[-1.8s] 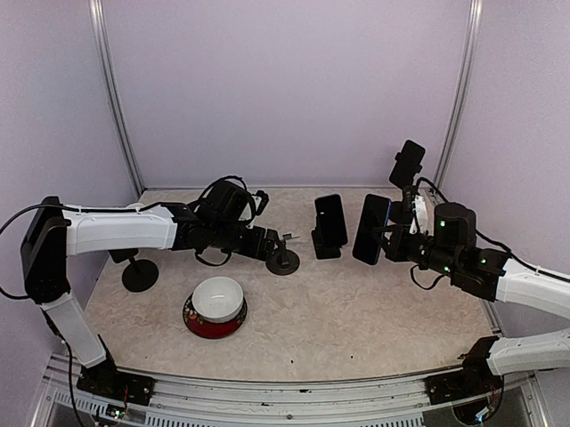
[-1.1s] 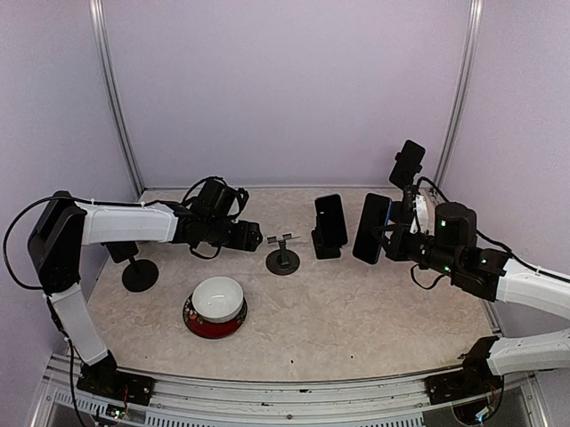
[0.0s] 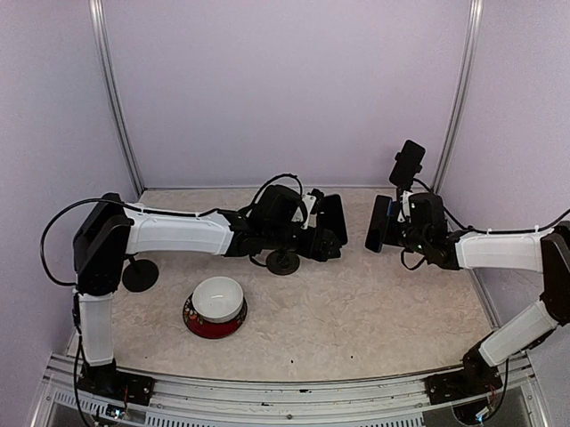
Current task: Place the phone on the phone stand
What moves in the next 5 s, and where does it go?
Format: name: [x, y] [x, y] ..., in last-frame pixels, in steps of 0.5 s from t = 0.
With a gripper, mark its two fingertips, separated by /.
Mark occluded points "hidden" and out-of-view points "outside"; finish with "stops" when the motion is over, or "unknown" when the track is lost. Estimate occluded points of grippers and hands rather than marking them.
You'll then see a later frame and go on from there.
blue-edged smartphone: [379, 223] [367, 220] [364, 216] [365, 212] [365, 213] [364, 214] [364, 216] stops
grey phone stand with round base: [282, 254] [283, 245] [279, 240] [282, 243] [283, 244] [283, 244] [283, 244] [283, 243] [278, 240] [269, 233] [264, 232]
robot's left gripper: [310, 237]/[339, 246] [311, 230]/[342, 234] [302, 226]/[334, 229] [322, 200]/[350, 207] [260, 188]/[285, 187] [266, 225]/[284, 221] [270, 226]/[281, 223] [275, 229]/[281, 227] [268, 231]/[268, 231] [272, 219]/[272, 219] [251, 228]/[252, 228]
robot's right gripper: [380, 224]/[382, 224] [369, 222]/[371, 222] [366, 217]/[368, 217] [367, 212]/[369, 213] [367, 213]/[369, 214] [367, 215]/[368, 216] stops

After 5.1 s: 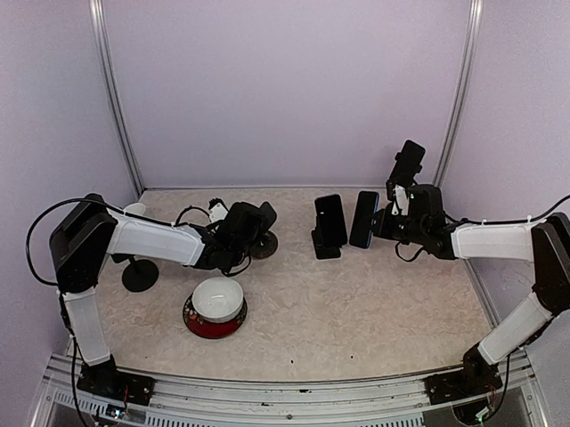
blue-edged smartphone: [364, 220] [363, 213] [362, 216] [362, 216] [362, 213] [362, 212] [362, 212] [361, 203] [347, 198] [333, 195] [329, 197]
grey phone stand with round base: [263, 231] [255, 235] [254, 236] [254, 236] [254, 236] [254, 239] [254, 243] stops
robot's left gripper: [244, 229]/[244, 229] [232, 236]/[240, 227] [221, 218]/[248, 201] [237, 226]/[257, 222] [240, 225]/[253, 222] [248, 222]/[254, 220] [251, 226]/[252, 225] [247, 225]/[253, 222] stops
robot's right gripper: [367, 220]/[368, 220] [365, 214]/[367, 214] [365, 217]/[366, 217] [364, 218]/[365, 218] [365, 212]/[367, 213] [366, 212]/[368, 212] [366, 213]/[367, 213] [364, 206]/[366, 206] [343, 198]/[345, 198] [335, 197]/[336, 197] [332, 199]/[333, 199]

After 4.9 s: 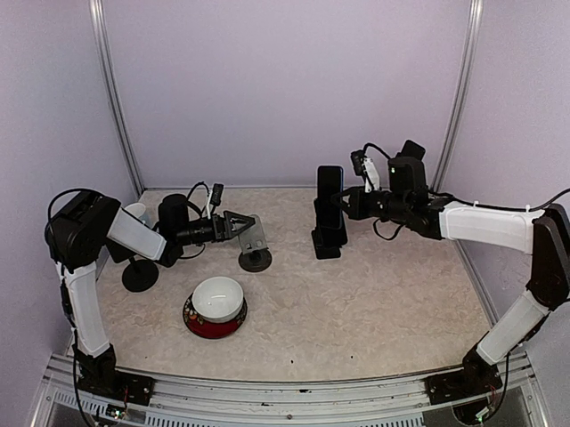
blue-edged smartphone: [330, 197] [328, 199] [328, 200] [326, 201] [319, 199] [301, 199] [278, 200] [262, 204] [249, 210] [244, 215] [243, 215]
robot's left gripper: [245, 226]/[253, 222] [246, 226]/[254, 222] [248, 226]/[256, 223] [247, 227]/[256, 223] [247, 222]/[256, 219] [245, 220]/[255, 218] [233, 219]/[249, 216] [224, 237]/[245, 235] [216, 242]/[237, 241] [210, 232]/[234, 230] [195, 203]/[220, 199]
robot's right gripper: [332, 199]/[334, 199] [331, 201]/[332, 200] [330, 202]/[332, 202] [330, 204]/[331, 204] [324, 202]/[325, 201] [306, 195]/[307, 194] [282, 202]/[283, 202] [266, 208]/[267, 207] [255, 211]/[255, 210] [249, 217]/[249, 216] [249, 215]/[249, 214]

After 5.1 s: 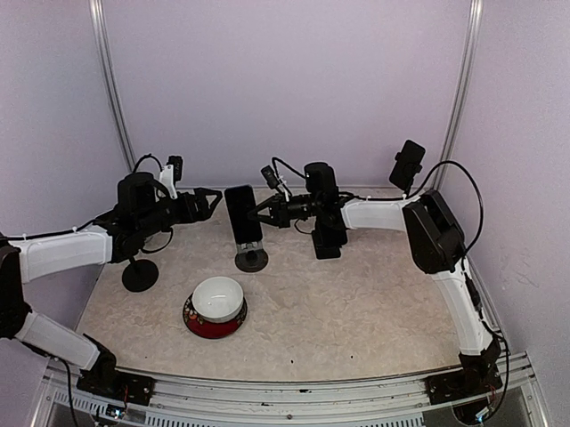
blue-edged smartphone: [243, 214] [244, 222] [246, 224] [250, 222] stops
robot's left gripper: [195, 198]/[220, 195] [203, 186]/[226, 187] [207, 196]/[228, 201] [216, 208]/[235, 218] [240, 235]/[257, 255] [256, 276]/[272, 303] [262, 290]/[278, 318] stops
robot's right gripper: [249, 217]/[249, 216] [250, 222]/[250, 222] [252, 227]/[252, 225] [253, 219]/[258, 207] [277, 201]/[288, 178] [302, 255]/[320, 229] [326, 280]/[352, 255] [324, 210]/[356, 199] [310, 201]/[339, 192] stops

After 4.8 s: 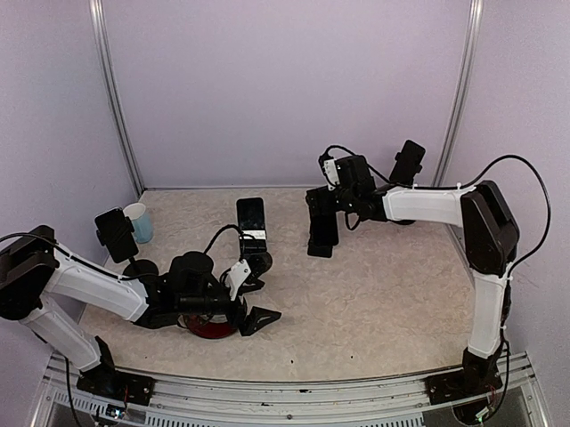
robot's right gripper: [309, 199]/[339, 191] [305, 201]/[336, 193] [305, 202]/[336, 194] [310, 204]/[335, 198] [313, 194]/[340, 189] [313, 195]/[339, 191] [312, 196]/[339, 193] [313, 201]/[339, 198] [314, 199]/[340, 198] [320, 195]/[346, 195] [319, 191]/[345, 191]

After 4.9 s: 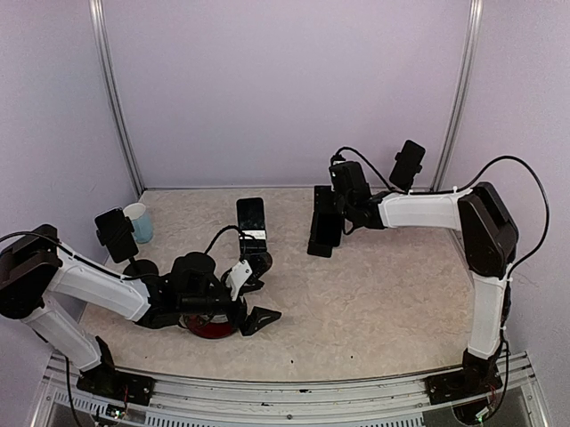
robot's right gripper: [318, 194]/[344, 194] [320, 178]/[346, 180] [314, 178]/[340, 179] [311, 184]/[341, 184] [309, 197]/[340, 195] [313, 198]/[336, 197] [313, 197]/[336, 197] [314, 193]/[338, 195] [313, 193]/[337, 195] [313, 195]/[336, 197] [307, 196]/[340, 199]

